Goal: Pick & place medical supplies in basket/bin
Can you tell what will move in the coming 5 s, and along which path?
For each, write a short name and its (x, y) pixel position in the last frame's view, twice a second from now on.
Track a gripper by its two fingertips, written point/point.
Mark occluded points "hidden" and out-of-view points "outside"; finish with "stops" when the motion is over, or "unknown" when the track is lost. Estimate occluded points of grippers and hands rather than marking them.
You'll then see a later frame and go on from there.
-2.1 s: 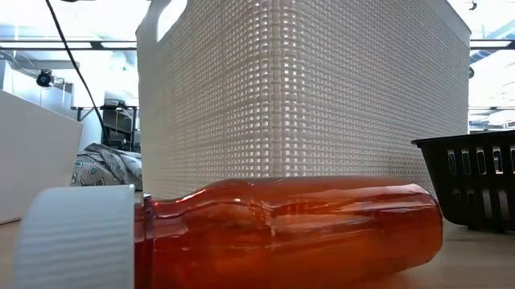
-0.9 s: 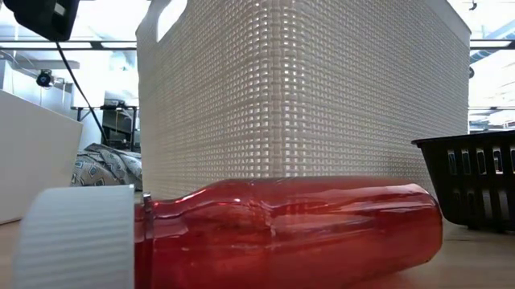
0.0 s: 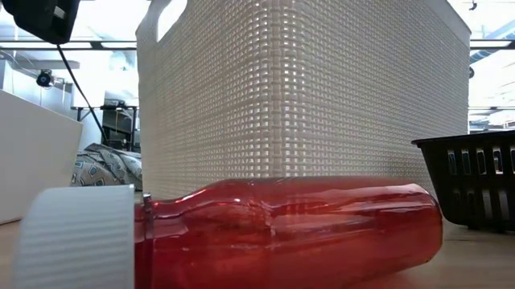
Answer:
left gripper: (64, 43)/(0, 33) (60, 65)/(0, 54) (60, 97)/(0, 90) (60, 104)/(0, 98) (60, 104)/(0, 98) (60, 104)/(0, 99) stops
right gripper: outside outside outside outside outside outside (404, 51)/(459, 0) (363, 102)/(432, 33) (340, 160)/(376, 177) (336, 156)/(364, 168) (328, 143)/(339, 132)

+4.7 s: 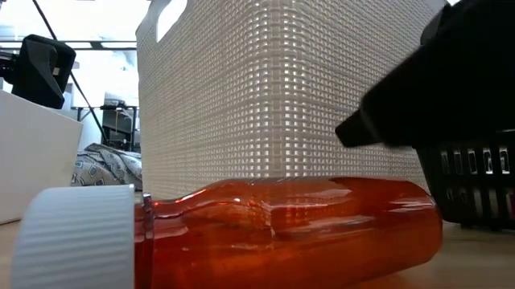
amber medicine bottle with white cap: (233, 236) (233, 236) (233, 235) (230, 237) (231, 237) (242, 239) (240, 239) (241, 239) (245, 238) (268, 107) (282, 28)
right gripper: (340, 137)/(370, 124) (320, 146)/(319, 136) (311, 155)/(341, 177) (276, 96)/(314, 44) (271, 187)/(225, 232) (278, 213)/(253, 287) (281, 223)/(257, 287) (283, 225)/(269, 287) (282, 228)/(266, 285) (294, 118)/(293, 122) (302, 52)/(310, 24)

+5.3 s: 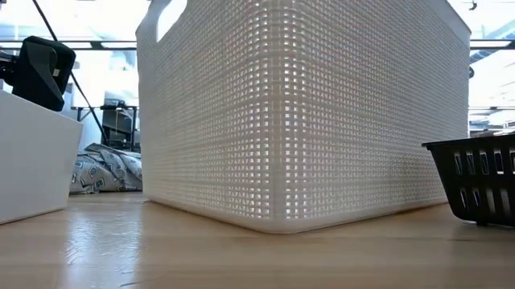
amber medicine bottle with white cap: hidden hidden (513, 104) hidden hidden hidden (513, 164) stops

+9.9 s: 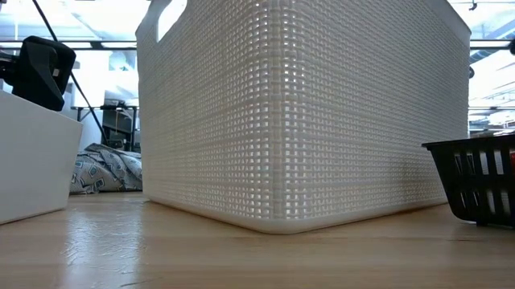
black slotted plastic basket: (487, 180) (487, 180) (487, 180) (488, 164) (489, 169) (489, 180) stops

